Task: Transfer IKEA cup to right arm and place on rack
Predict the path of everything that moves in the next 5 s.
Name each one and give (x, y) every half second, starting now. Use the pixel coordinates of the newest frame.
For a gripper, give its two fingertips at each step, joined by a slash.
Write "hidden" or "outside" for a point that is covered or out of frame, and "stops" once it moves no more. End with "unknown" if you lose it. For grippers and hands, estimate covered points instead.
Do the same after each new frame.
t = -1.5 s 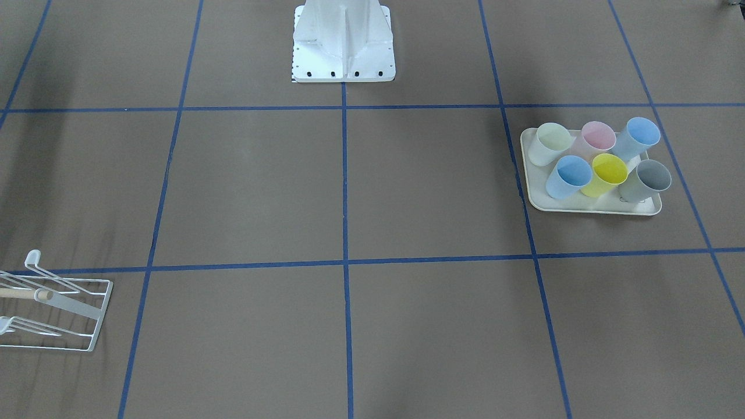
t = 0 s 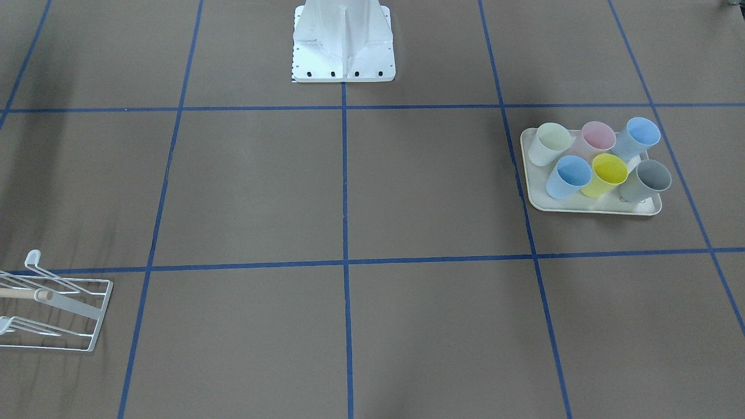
grey cup: (645, 180) (645, 180) (645, 180) (645, 180) (645, 180) (645, 180) (644, 180) (643, 179) (644, 178) (658, 180) (661, 180)
robot's left gripper: outside outside outside/(715, 165) (726, 174)/(686, 167) (703, 177)/(665, 172) (687, 178)/(661, 175) (674, 178)/(666, 177) (669, 178)/(663, 177) (662, 177)/(661, 177) (672, 176)/(671, 176) (709, 190)/(708, 190)
robot's right gripper: outside outside outside (24, 136)/outside (41, 138)/outside (44, 138)/outside (43, 138)/outside (43, 138)/outside (44, 139)/outside (50, 141)/outside (83, 172)/(34, 194)

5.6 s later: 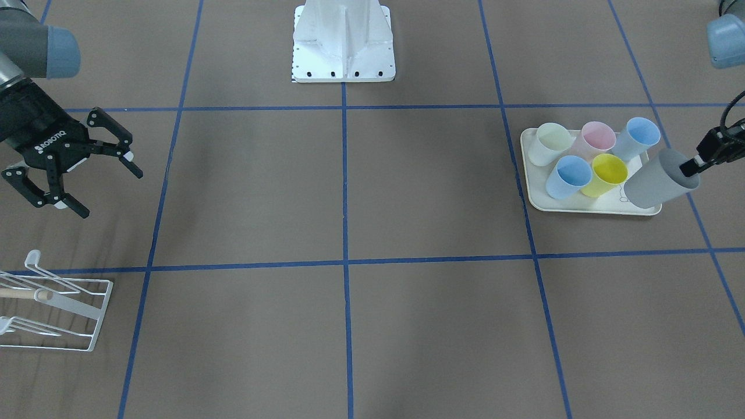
grey cup: (661, 178) (628, 153) (595, 127) (555, 108) (507, 95) (459, 82) (436, 75) (427, 70) (417, 66) (412, 64) (411, 64)
robot's left gripper: (686, 173)/(685, 173) (647, 136)/(647, 136) (621, 112)/(620, 112) (563, 100)/(562, 100) (522, 89)/(522, 90) (481, 73)/(481, 74) (455, 65)/(454, 65) (444, 61)/(443, 61) (440, 58)/(439, 58) stops
robot's right gripper: (141, 178)/(90, 214) (216, 171)/(170, 211) (327, 133)/(291, 174) (386, 101)/(353, 138) (400, 88)/(371, 122) (408, 81)/(378, 113) (413, 77)/(383, 107) stops

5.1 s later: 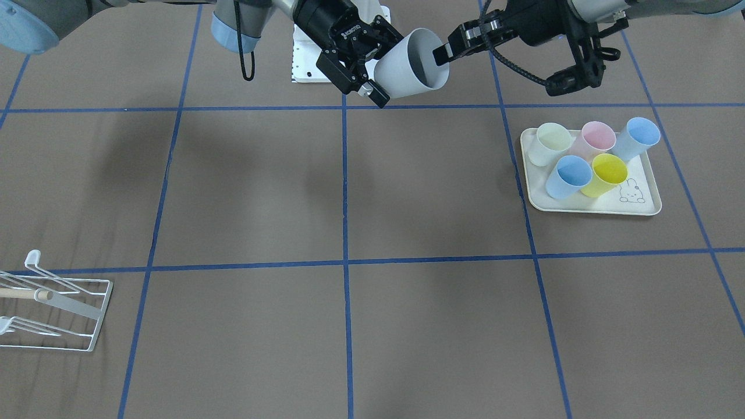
grey cup: (411, 64) (412, 63) (413, 62) (411, 62) (398, 67) (347, 88) (257, 126) (167, 164) (115, 186) hidden hidden
robot's left gripper: (438, 58)/(437, 58) (438, 58)/(437, 58) (438, 58)/(437, 58) (442, 54)/(431, 56) (478, 51)/(442, 55) (529, 89)/(496, 85) (607, 156)/(571, 149) (664, 163)/(626, 154) (690, 162)/(651, 151) (691, 156)/(651, 146) (689, 155)/(649, 145)
robot's right gripper: (415, 78)/(387, 102) (417, 74)/(390, 98) (418, 77)/(395, 98) (418, 78)/(397, 97) (411, 81)/(389, 100) (382, 97)/(356, 115) (332, 132)/(304, 150) (213, 164)/(181, 185) (54, 181)/(18, 202) outside outside

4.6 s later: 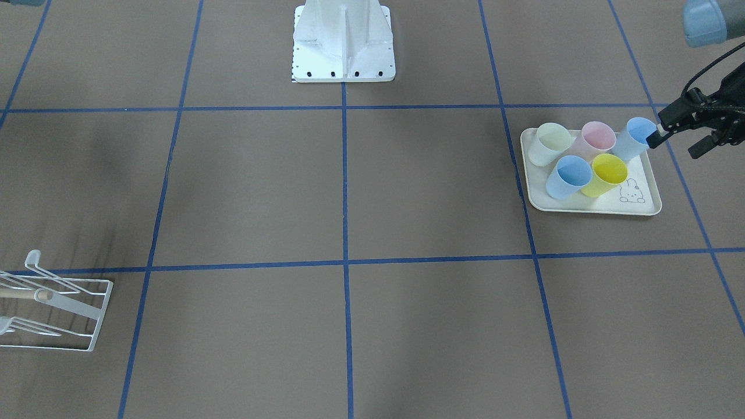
robot's left gripper: (690, 155)/(651, 145) (688, 155)/(649, 145) (688, 155)/(649, 145) (687, 156)/(649, 146) (687, 156)/(648, 147) (687, 156)/(648, 147) (687, 156)/(648, 147) (689, 156)/(649, 146) (709, 162)/(664, 153) (717, 154)/(670, 143) (675, 155)/(632, 149)
robot's right gripper: outside outside outside outside outside outside outside outside (38, 213)/outside (121, 183)/(64, 210) (184, 172)/(134, 197)

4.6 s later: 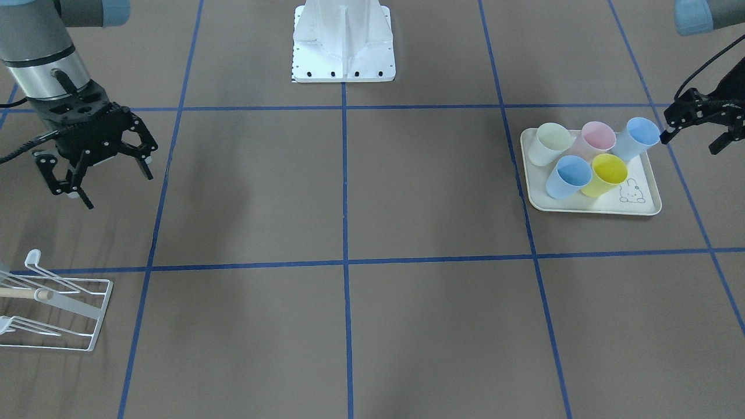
yellow cup: (604, 175) (604, 175) (604, 175) (604, 175) (605, 175) (616, 174) (627, 173) (638, 172) (594, 148) (543, 127) (490, 107)
robot's left gripper: (710, 152)/(664, 142) (669, 158)/(627, 153) (662, 170)/(625, 165) (647, 171)/(615, 166) (631, 171)/(615, 169) (618, 166)/(617, 166) (656, 176)/(655, 176) (663, 167)/(662, 167) (619, 140)/(619, 141) (573, 111)/(572, 112) (513, 93)/(512, 93)
robot's right gripper: (145, 179)/(90, 206) (191, 170)/(141, 195) (197, 168)/(148, 193) (197, 168)/(147, 193) (195, 169)/(146, 193) (197, 168)/(147, 193) (202, 165)/(154, 190) (227, 157)/(180, 185) (274, 148)/(230, 180) (325, 149)/(287, 183) (375, 130)/(345, 167)

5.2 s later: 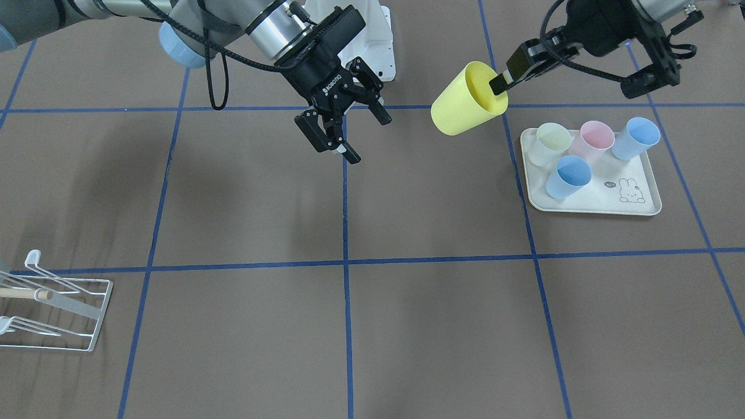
yellow cup: (469, 99) (452, 97) (435, 96) (421, 94) (420, 94) (418, 94) (418, 94) (419, 93) (410, 103) (402, 112) (377, 143)
robot's left gripper: (495, 89)/(494, 89) (470, 91)/(470, 92) (455, 89)/(454, 89) (446, 85)/(445, 85) (444, 84)/(443, 85) (444, 85)/(443, 85) (444, 85)/(443, 85) (444, 86)/(443, 86) (456, 90)/(431, 92) (481, 91)/(444, 93) (532, 118)/(498, 116)
robot's right gripper: (386, 124)/(358, 160) (405, 109)/(378, 144) (413, 102)/(386, 137) (413, 103)/(385, 137) (414, 101)/(387, 134) (416, 98)/(390, 131) (417, 97)/(393, 128) (417, 102)/(400, 125) (416, 103)/(399, 126) (406, 112)/(388, 135) (379, 145)/(358, 166)

